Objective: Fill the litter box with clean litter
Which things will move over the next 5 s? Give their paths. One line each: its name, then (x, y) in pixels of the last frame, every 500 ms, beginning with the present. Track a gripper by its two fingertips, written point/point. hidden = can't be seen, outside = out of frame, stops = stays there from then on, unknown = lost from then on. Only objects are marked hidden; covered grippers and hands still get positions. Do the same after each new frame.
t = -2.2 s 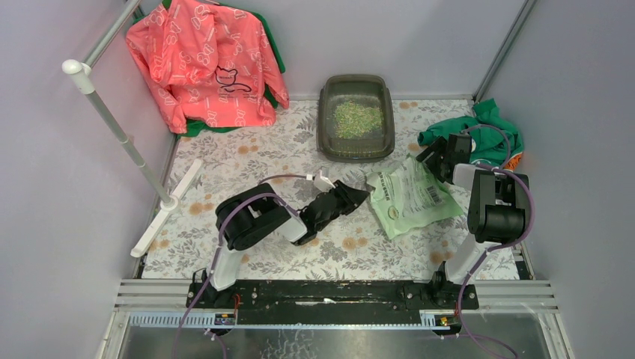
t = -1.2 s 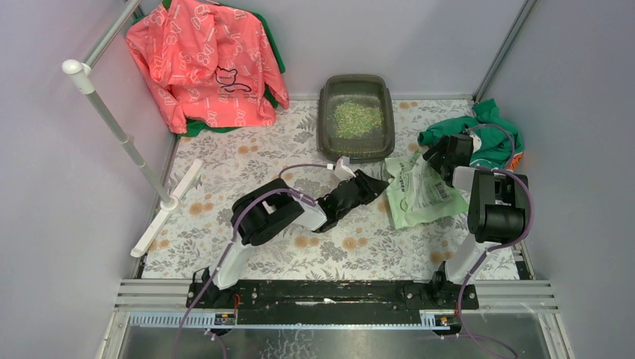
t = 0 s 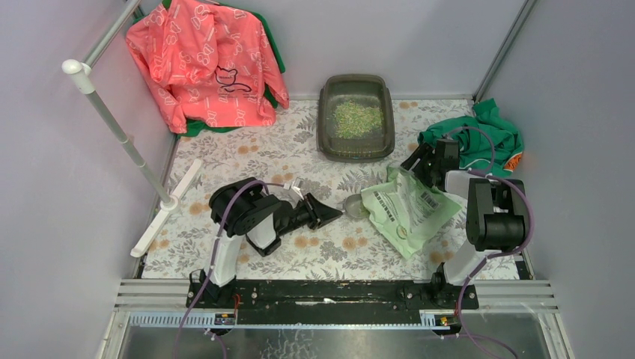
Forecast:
grey metal scoop: (353, 207) (350, 210) (347, 212) (343, 216) (333, 220) (328, 193) (333, 156) (348, 109) (347, 107) (332, 127) (314, 169)
robot's left gripper: (340, 212)/(341, 210) (326, 221)/(328, 220) (328, 219)/(330, 217) (330, 220)/(332, 218) (317, 225)/(318, 223) (304, 211)/(305, 209) (319, 163)/(321, 161) (339, 115)/(344, 115) (333, 109)/(338, 111) (318, 114)/(324, 115) (298, 183)/(302, 183)
robot's right gripper: (401, 165)/(415, 176) (401, 172)/(416, 183) (404, 174)/(420, 186) (405, 175)/(422, 186) (404, 176)/(421, 187) (404, 176)/(421, 187) (403, 175)/(420, 186) (401, 179)/(417, 190) (401, 177)/(418, 187) stops

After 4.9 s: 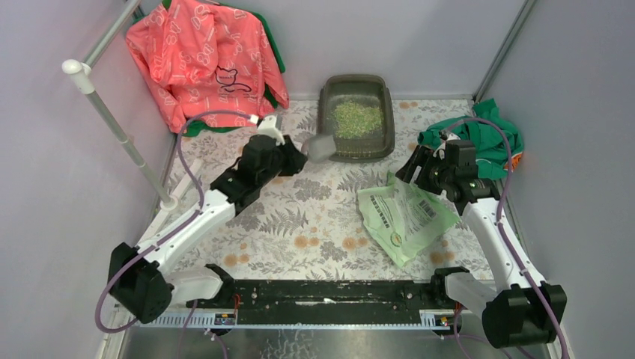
green litter bag: (406, 217) (406, 217) (407, 217) (409, 218) (412, 218) (412, 218) (412, 217) (415, 216) (415, 219) (419, 219) (425, 218)
grey metal scoop: (313, 151) (321, 201) (335, 204) (343, 206) (351, 208) (370, 208) hidden hidden hidden hidden hidden
robot's left gripper: (300, 156)/(305, 155) (307, 210)/(310, 209) (317, 208)/(320, 206) (325, 216)/(327, 214) (333, 213)/(334, 212) (353, 213)/(356, 212) (362, 211)/(365, 210) (369, 211)/(373, 210) (357, 221)/(359, 219) (365, 218)/(367, 216) (372, 220)/(374, 219)
robot's right gripper: (397, 174)/(416, 181) (398, 177)/(417, 184) (398, 178)/(417, 185) (398, 180)/(417, 187) (399, 178)/(419, 187) (409, 175)/(427, 186) (416, 173)/(435, 185) (418, 179)/(437, 190) (414, 178)/(432, 189) (410, 175)/(429, 185) (402, 172)/(421, 181)

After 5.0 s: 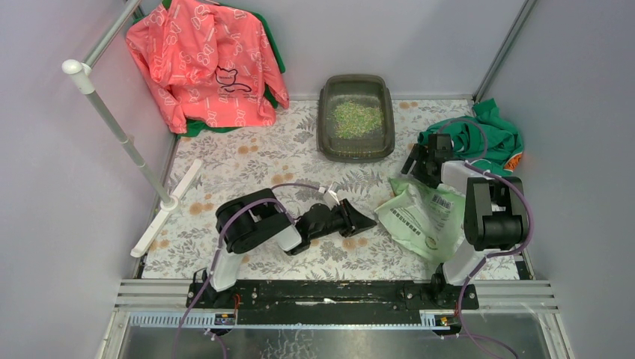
green litter bag: (425, 218) (413, 219) (402, 211) (401, 207) (404, 209) (408, 212) (412, 214) (409, 215) (406, 215) stops
robot's left gripper: (372, 220)/(374, 219) (363, 215)/(365, 213) (350, 206)/(352, 204) (358, 195)/(361, 194) (359, 206)/(362, 205) (377, 207)/(381, 206) (372, 213)/(375, 212) (361, 210)/(364, 209) (364, 204)/(368, 203) (374, 205)/(377, 204) (372, 207)/(374, 205)
robot's right gripper: (402, 172)/(421, 181) (398, 175)/(417, 184) (405, 174)/(425, 184) (417, 177)/(436, 188) (413, 179)/(432, 190) (407, 176)/(426, 186) (401, 178)/(420, 188) (419, 192)/(436, 203) (423, 198)/(438, 208) stops

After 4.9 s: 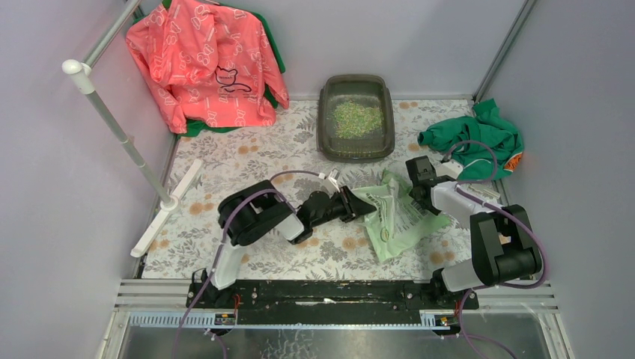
green litter bag: (403, 215) (402, 215) (396, 218) (389, 220) (385, 223) (383, 224) (383, 224) (384, 222) (387, 219) (390, 218) (393, 217)
robot's left gripper: (372, 207)/(374, 205) (374, 206)/(375, 205) (367, 211)/(368, 210) (351, 215)/(352, 213) (348, 215)/(349, 213) (349, 215)/(350, 213) (349, 215)/(350, 213) (349, 214)/(350, 212) (339, 214)/(340, 212) (328, 216)/(329, 214) (318, 218)/(319, 216)
robot's right gripper: (420, 197)/(434, 207) (423, 192)/(437, 202) (402, 200)/(419, 209) (391, 197)/(409, 204) (368, 202)/(384, 203) (359, 203)/(379, 201) (362, 209)/(378, 206) (372, 208)/(372, 208) (380, 203)/(380, 203) (383, 201)/(383, 201) (389, 203)/(389, 203)

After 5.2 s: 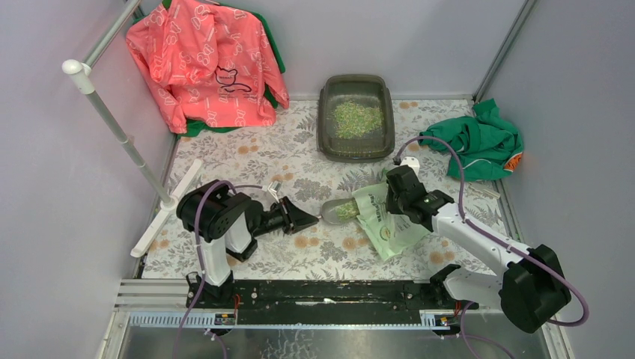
grey metal scoop: (333, 213) (327, 216) (321, 197) (331, 154) (340, 105) (342, 95) (349, 104) (340, 105) (253, 67) (288, 133) (297, 131)
robot's left gripper: (317, 217)/(318, 216) (308, 224)/(309, 222) (302, 210)/(302, 208) (312, 162)/(313, 160) (321, 112)/(323, 110) (334, 98)/(338, 98) (340, 112)/(344, 114) (342, 116)/(344, 119) (256, 84)/(261, 82) (281, 147)/(283, 144) (297, 132)/(298, 129)
robot's right gripper: (391, 203)/(391, 203) (395, 201)/(395, 201) (383, 202)/(409, 206) (386, 199)/(413, 203) (387, 195)/(415, 199) (386, 194)/(413, 198) (384, 195)/(411, 199) (385, 196)/(412, 199) (384, 198)/(410, 202) (378, 198)/(403, 202) (374, 199)/(399, 202)

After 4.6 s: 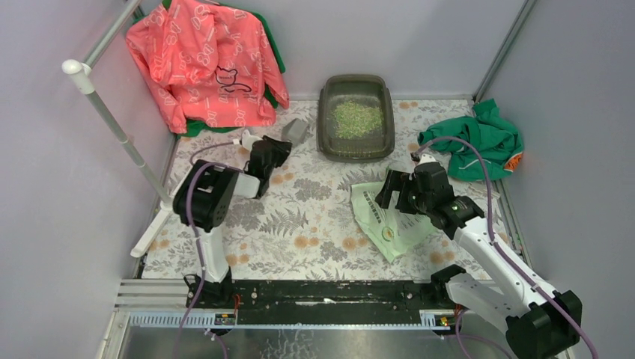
green litter bag: (394, 215) (394, 215) (394, 215) (395, 213) (397, 211) (398, 211) (398, 210) (386, 199) (375, 202) (367, 210) (364, 214)
grey metal scoop: (292, 135) (298, 130) (304, 126) stops
robot's left gripper: (285, 145)/(287, 142) (298, 131)/(300, 126) (289, 141)/(296, 125) (283, 177)/(295, 163) (277, 187)/(290, 174) (273, 190)/(285, 177) (272, 191)/(283, 178) (270, 190)/(281, 177) (265, 185)/(277, 172) (259, 188)/(273, 175) (290, 203)/(307, 193)
robot's right gripper: (376, 198)/(402, 202) (374, 199)/(399, 202) (375, 204)/(401, 207) (360, 233)/(386, 228) (361, 238)/(381, 228) (364, 236)/(379, 228) (374, 222)/(378, 220) (379, 203)/(379, 203) (356, 175)/(356, 175) (386, 193)/(386, 193) (400, 187)/(400, 187)

